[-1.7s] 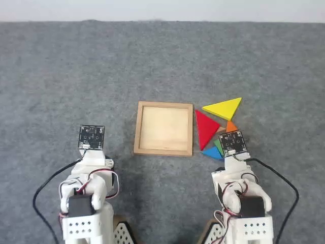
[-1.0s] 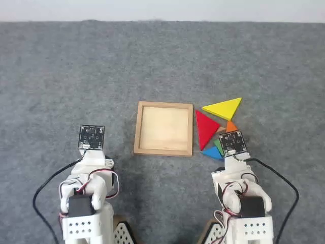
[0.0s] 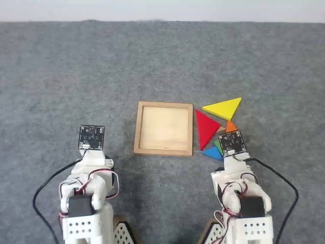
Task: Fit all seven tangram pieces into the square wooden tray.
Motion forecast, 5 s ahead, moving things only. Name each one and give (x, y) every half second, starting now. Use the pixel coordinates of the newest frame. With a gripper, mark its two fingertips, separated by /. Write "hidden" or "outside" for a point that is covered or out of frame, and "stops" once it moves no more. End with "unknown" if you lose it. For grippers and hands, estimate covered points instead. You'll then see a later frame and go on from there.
large red triangle: (206, 128) (206, 128) (206, 128) (206, 128) (207, 127) (209, 127) (212, 126) (210, 122) (205, 115) (203, 110) (198, 104)
dark purple triangle: hidden hidden (233, 158) hidden (236, 158) (238, 158) stops
right gripper: (226, 163)/(230, 162) (236, 152)/(240, 151) (236, 138)/(241, 137) (203, 118)/(212, 115) (197, 122)/(214, 117) (201, 124)/(218, 119) (205, 125)/(222, 121) (203, 124)/(219, 119) (203, 121)/(218, 116) (202, 118)/(215, 114) (203, 115)/(213, 112)

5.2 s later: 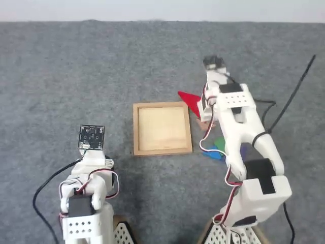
square wooden tray: (162, 128) (162, 128) (162, 128) (162, 134) (161, 140) stops
large red triangle: (198, 104) hidden (200, 108) (203, 118) (208, 138) (205, 142) (204, 142) (201, 145) (199, 147) (197, 149) (196, 150)
small blue triangle: (213, 153) (213, 153) (213, 153) (213, 153) (213, 154) (213, 155) (213, 155) (213, 155) (214, 156) (214, 158) (215, 160)
dark purple triangle: (238, 155) hidden hidden hidden hidden (237, 160) (237, 161) stops
right gripper: (206, 110)/(216, 108) (189, 102)/(204, 97) (185, 100)/(201, 95) (193, 110)/(207, 105) (201, 123)/(212, 119) (203, 130)/(216, 126) (196, 135)/(212, 131) (197, 137)/(213, 134) (196, 138)/(213, 137) (193, 139)/(211, 137) (190, 139)/(209, 138)

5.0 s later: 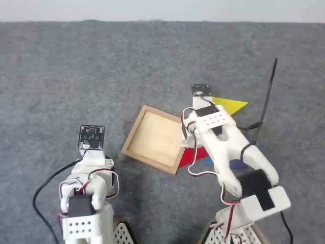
large red triangle: (196, 150) (196, 150) (196, 150) (200, 146) (207, 141) (209, 141) (209, 141) (208, 142) stops
small blue triangle: (215, 160) (215, 160) (216, 160) (220, 163) stops
green square: hidden hidden (227, 148) hidden hidden hidden hidden hidden hidden hidden (233, 154)
right gripper: (190, 139)/(209, 138) (188, 143)/(207, 142) (184, 148)/(204, 150) (188, 144)/(208, 146) (198, 143)/(218, 139) (203, 139)/(221, 132) (203, 142)/(220, 133) (200, 144)/(217, 134) (197, 145)/(214, 135) (197, 144)/(215, 134) (197, 139)/(215, 130)

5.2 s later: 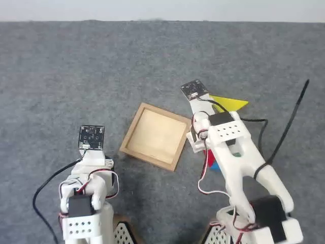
large red triangle: (207, 144) (206, 144) (206, 144) (205, 145) (206, 145) (206, 145) (206, 143) (203, 140) (198, 138) (199, 138) (201, 143)
right gripper: (197, 137)/(214, 129) (197, 145)/(214, 135) (196, 146)/(213, 136) (197, 145)/(214, 135) (198, 144)/(215, 135) (197, 145)/(214, 136) (198, 145)/(213, 136) (197, 141)/(212, 133) (193, 137)/(209, 129) (190, 137)/(206, 129) (191, 140)/(206, 132)

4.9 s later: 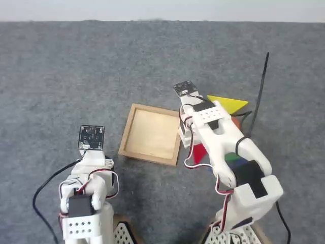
large red triangle: (201, 141) (202, 148) (201, 152) (200, 157) (199, 162) (198, 163) (207, 156) (215, 150) (215, 148) (216, 144) (217, 140)
right gripper: (191, 138)/(205, 131) (193, 145)/(208, 138) (193, 145)/(207, 139) (195, 147)/(209, 141) (194, 154)/(208, 148) (193, 152)/(207, 145) (207, 143)/(223, 139) (219, 137)/(236, 137) (214, 138)/(231, 137) (210, 136)/(228, 133) (207, 133)/(224, 130)

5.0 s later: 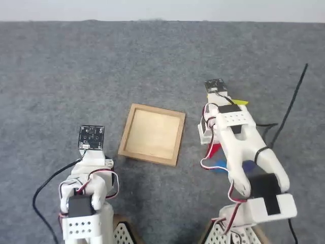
large red triangle: (217, 140) (215, 138) (214, 137) (215, 135) (215, 137) (217, 136) (218, 134) (219, 133) (220, 135) (219, 139) (219, 144)
right gripper: (207, 133)/(224, 130) (204, 128)/(221, 123) (201, 133)/(219, 127) (205, 129)/(222, 123) (205, 128)/(222, 124) (206, 127)/(224, 123) (208, 126)/(226, 121) (209, 125)/(227, 121) (208, 128)/(224, 122) (207, 131)/(223, 124) (208, 135)/(224, 131)

